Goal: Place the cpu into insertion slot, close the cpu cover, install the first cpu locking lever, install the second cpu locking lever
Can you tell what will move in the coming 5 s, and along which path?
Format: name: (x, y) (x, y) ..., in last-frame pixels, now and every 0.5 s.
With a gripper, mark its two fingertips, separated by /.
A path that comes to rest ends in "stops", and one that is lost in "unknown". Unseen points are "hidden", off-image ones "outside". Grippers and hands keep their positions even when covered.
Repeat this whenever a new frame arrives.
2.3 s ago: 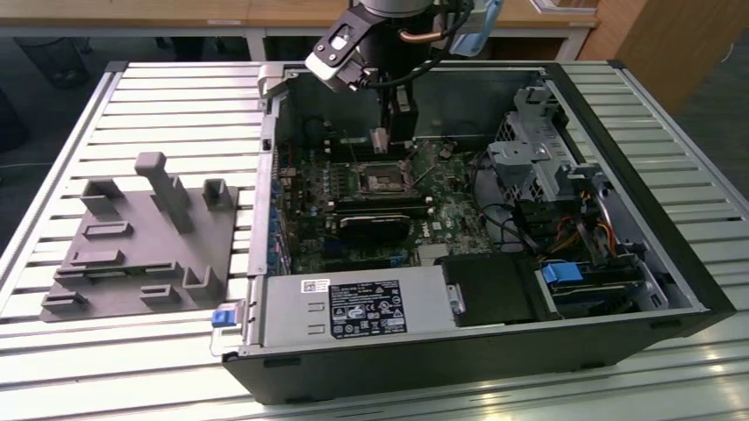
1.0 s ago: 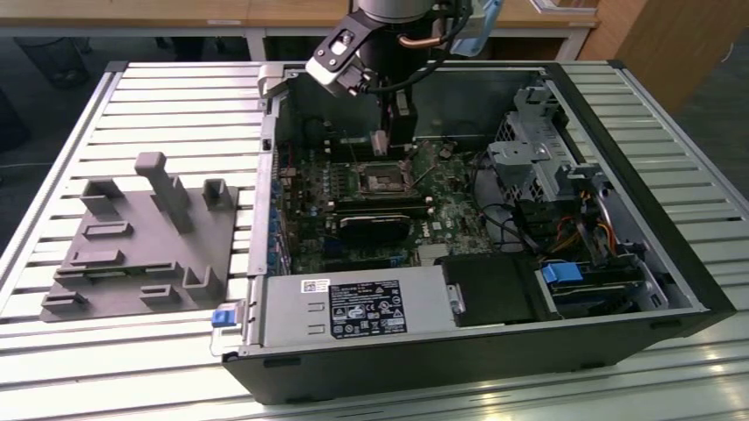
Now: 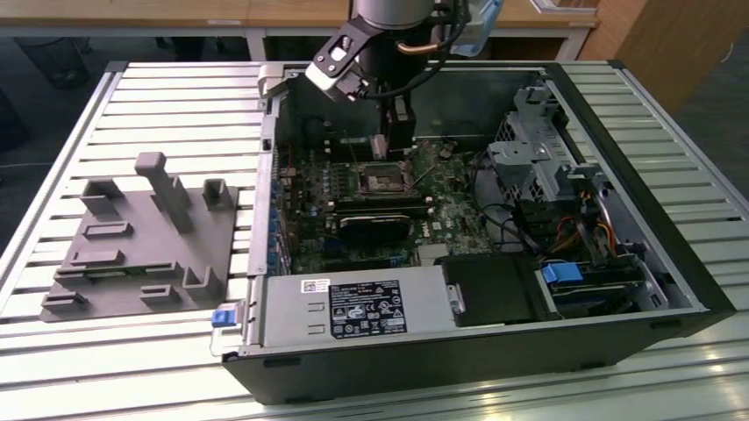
silver square CPU: (387, 146) (386, 150) (386, 153) (386, 155) (386, 157) (385, 158) (385, 160) (385, 162) stops
gripper: (393, 171)/(388, 147) (392, 174)/(388, 151) (392, 178)/(387, 155) (391, 180)/(387, 157) (391, 181)/(387, 158) (391, 182)/(386, 160) (391, 183)/(386, 161) (390, 186)/(386, 163) stops

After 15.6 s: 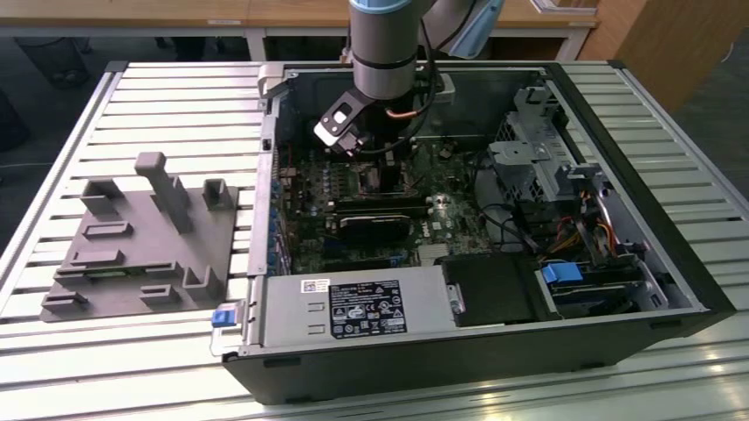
gripper: (386, 199)/(382, 175) (386, 197)/(382, 173) (386, 195)/(382, 171) (386, 192)/(383, 172) (385, 187)/(383, 177) (385, 182)/(384, 181) (385, 181)/(384, 181) stops

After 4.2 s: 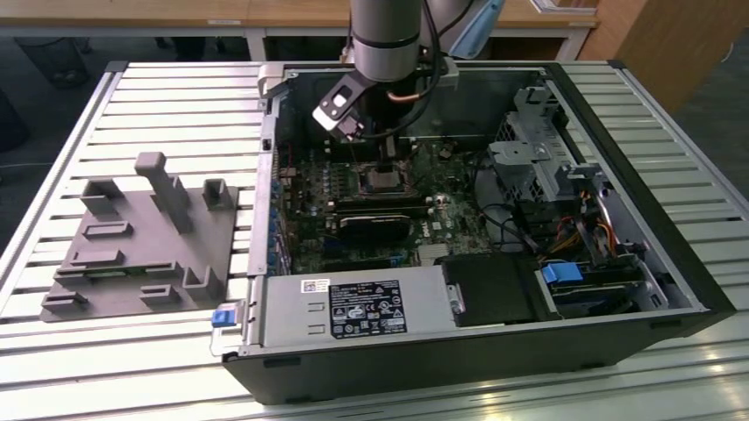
gripper: (385, 179)/(385, 178) (385, 177)/(385, 176) (385, 174)/(385, 174) (386, 169)/(386, 169) (386, 167)/(386, 167) (386, 167)/(386, 167) (387, 162)/(387, 162) (387, 159)/(387, 159) (388, 160)/(388, 160) (396, 160)/(396, 160) (401, 160)/(401, 160)

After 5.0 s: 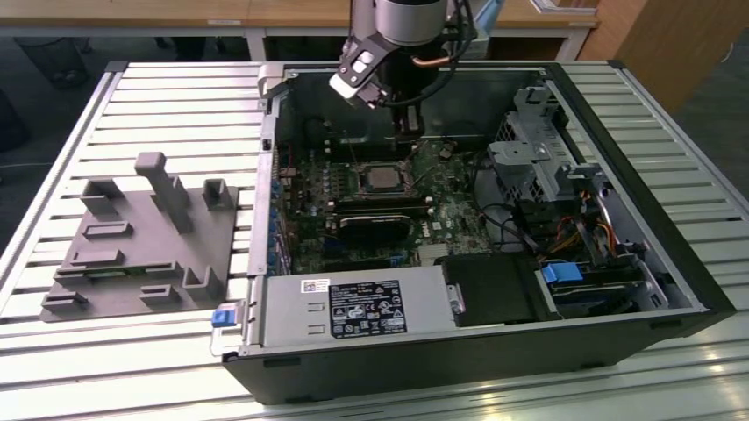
gripper: (401, 160)/(401, 160) (405, 159)/(404, 159) (406, 159)/(406, 159) (407, 159)/(407, 158) (408, 158)/(408, 158) (410, 158)/(410, 157) (411, 158)/(411, 157) (413, 158)/(412, 157) (415, 158)/(415, 157) (419, 157)/(419, 157) (422, 157)/(422, 157)

